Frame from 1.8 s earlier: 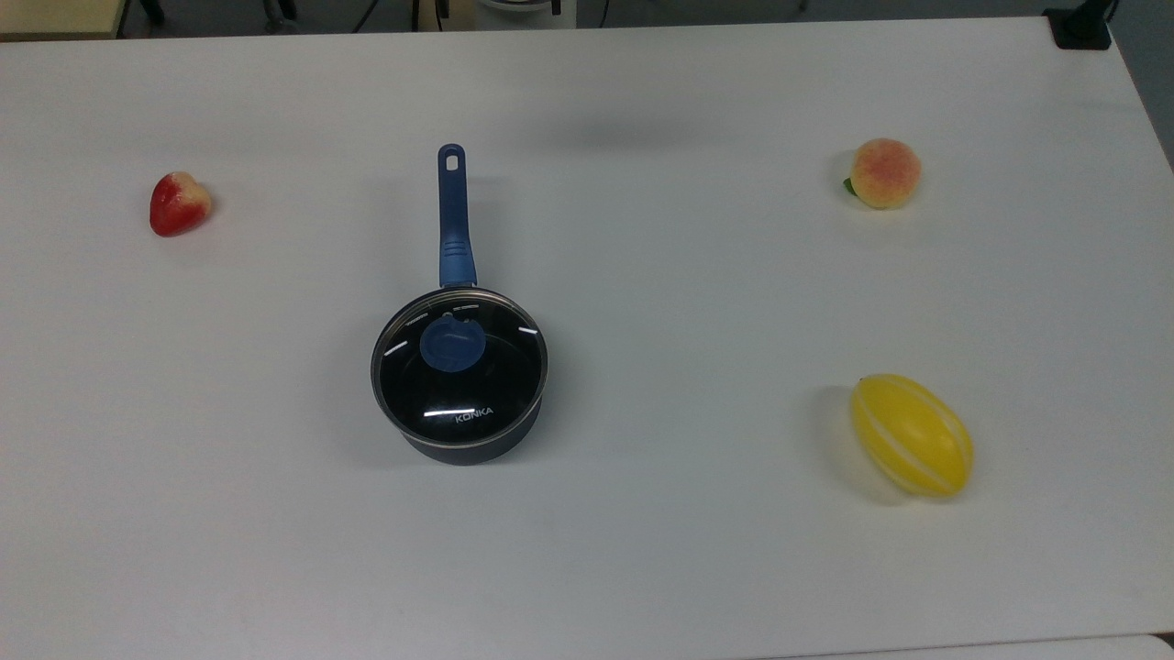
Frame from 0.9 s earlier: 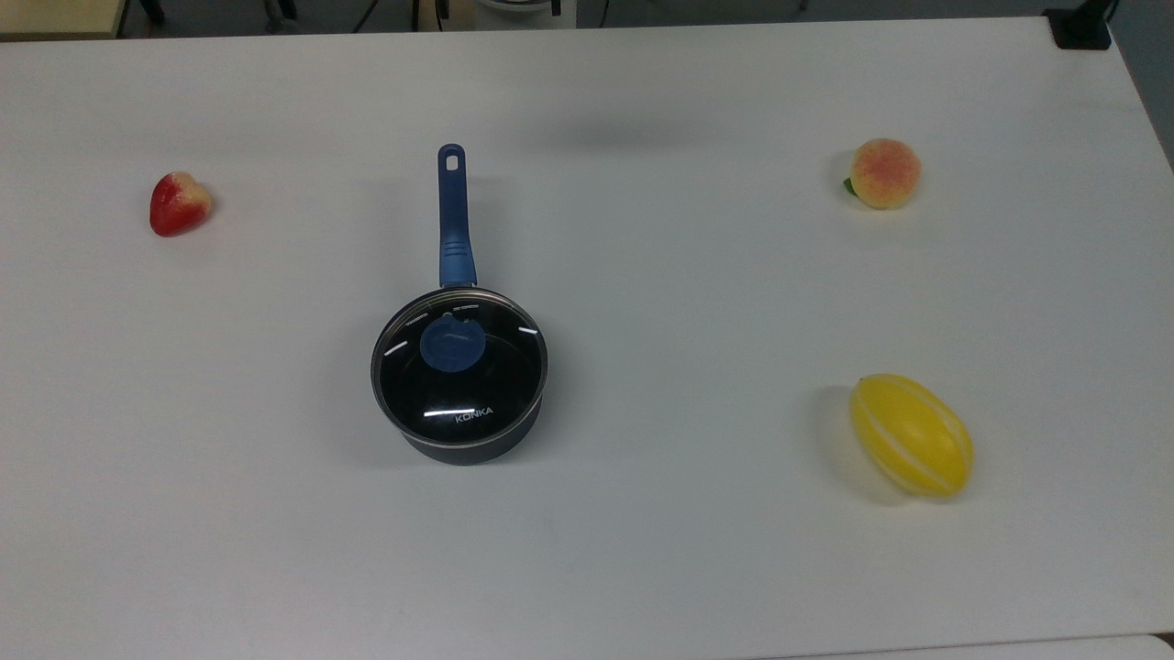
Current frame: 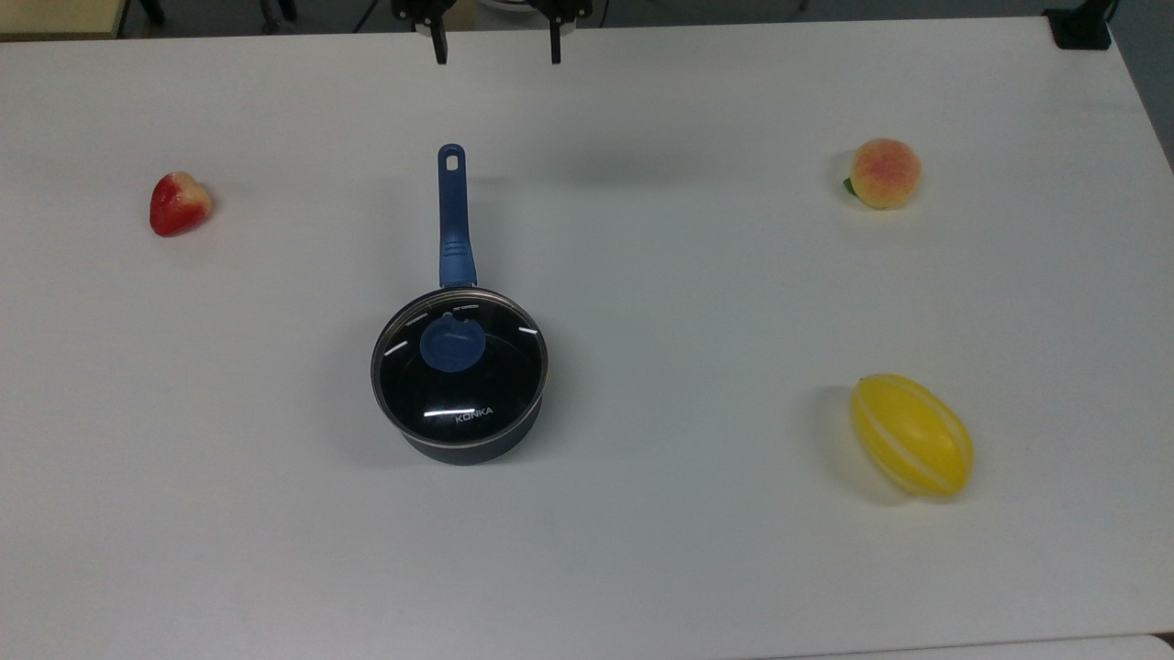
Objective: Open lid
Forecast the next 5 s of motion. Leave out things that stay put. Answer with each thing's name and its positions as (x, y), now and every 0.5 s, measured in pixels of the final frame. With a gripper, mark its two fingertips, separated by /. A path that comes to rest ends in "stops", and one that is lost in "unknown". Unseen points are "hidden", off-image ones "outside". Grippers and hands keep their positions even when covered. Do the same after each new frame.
black two-finger robot gripper: (442, 62)/(556, 62) (412, 146)/(529, 157) (395, 229)/(504, 248) (387, 276)/(482, 306) (376, 299)/(469, 333) (379, 311)/(470, 348) (389, 313)/(479, 353) (398, 320)/(488, 358) (412, 330)/(493, 362) stops

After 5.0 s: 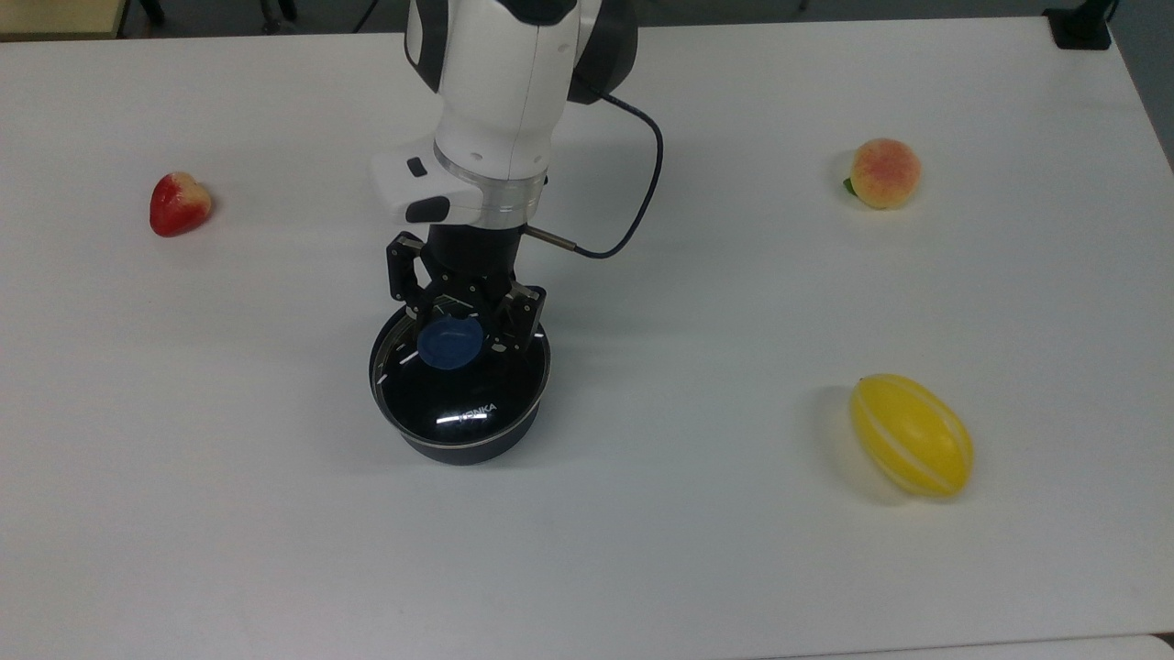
glass pot lid with blue knob: (460, 365) (450, 310) (461, 212) (493, 106) (517, 76) (526, 104) (525, 159) (531, 176) stops
black two-finger robot gripper: (416, 330)/(484, 359) (403, 277)/(471, 301) (413, 184)/(482, 199) (450, 88)/(521, 87) (481, 64)/(550, 53) (495, 95)/(558, 82) (492, 148)/(552, 133) (495, 162)/(555, 148) (489, 167)/(558, 159) (492, 137)/(571, 135) (515, 48)/(606, 50)

